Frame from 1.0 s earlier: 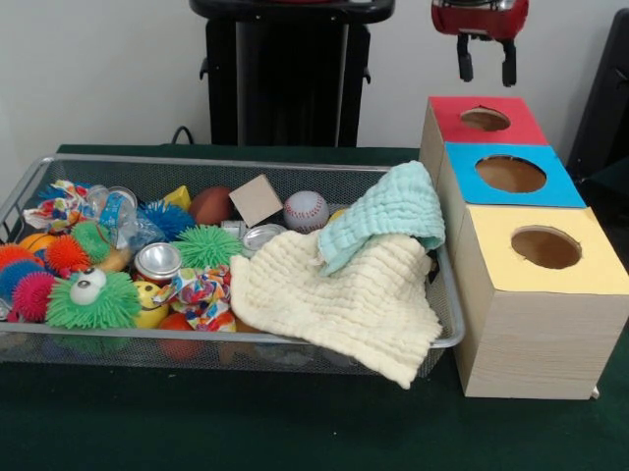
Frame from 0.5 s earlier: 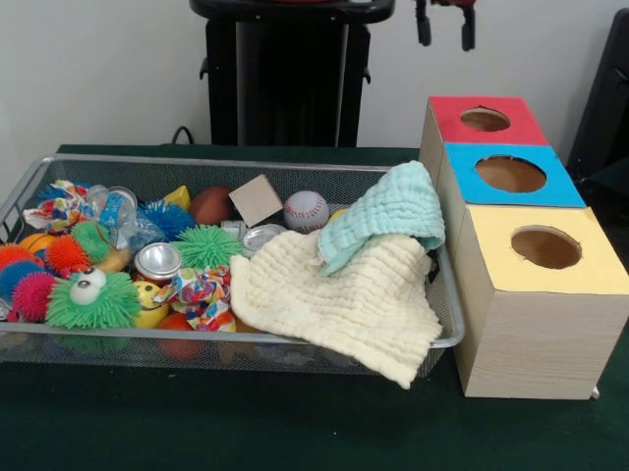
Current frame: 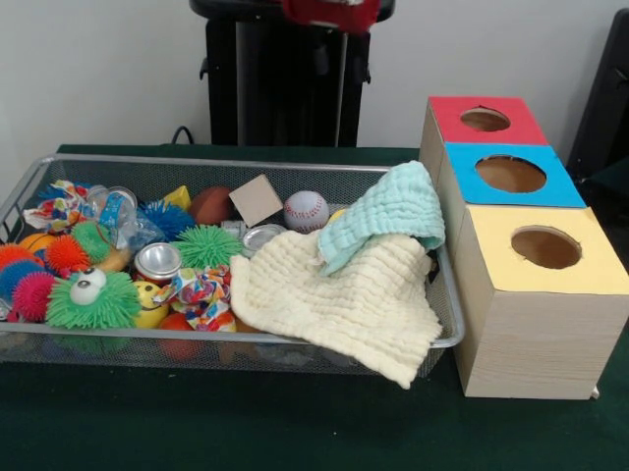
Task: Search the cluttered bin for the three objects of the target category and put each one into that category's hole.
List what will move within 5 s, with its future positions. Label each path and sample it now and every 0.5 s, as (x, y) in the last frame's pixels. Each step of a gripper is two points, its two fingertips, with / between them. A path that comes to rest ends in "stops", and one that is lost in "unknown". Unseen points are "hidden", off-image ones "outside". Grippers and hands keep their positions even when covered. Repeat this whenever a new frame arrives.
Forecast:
gripper: (349, 80)/(319, 75) (250, 139)/(220, 133) (213, 167)/(183, 163) (209, 167)/(177, 165) (187, 191)/(151, 189) (145, 233)/(106, 235) (124, 238)/(83, 241) (102, 252)/(58, 255) (88, 269)/(44, 271) (92, 279)/(50, 282) (92, 282)/(50, 285)

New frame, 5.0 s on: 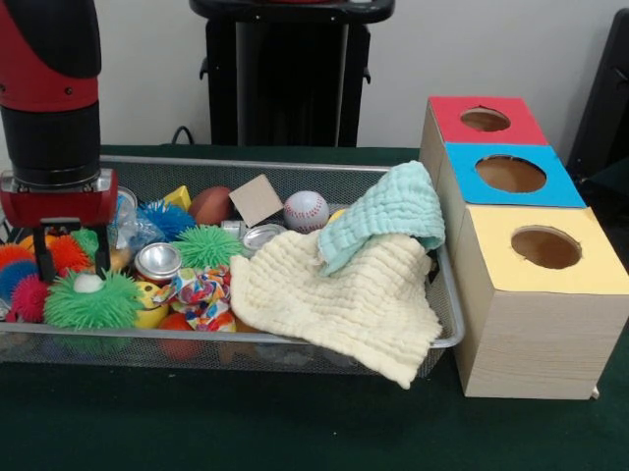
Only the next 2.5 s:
gripper: (92, 282)/(51, 285) (91, 282)/(50, 285) (91, 284)/(49, 287) (77, 294)/(77, 294) (79, 294)/(79, 294) (165, 241)/(165, 241)

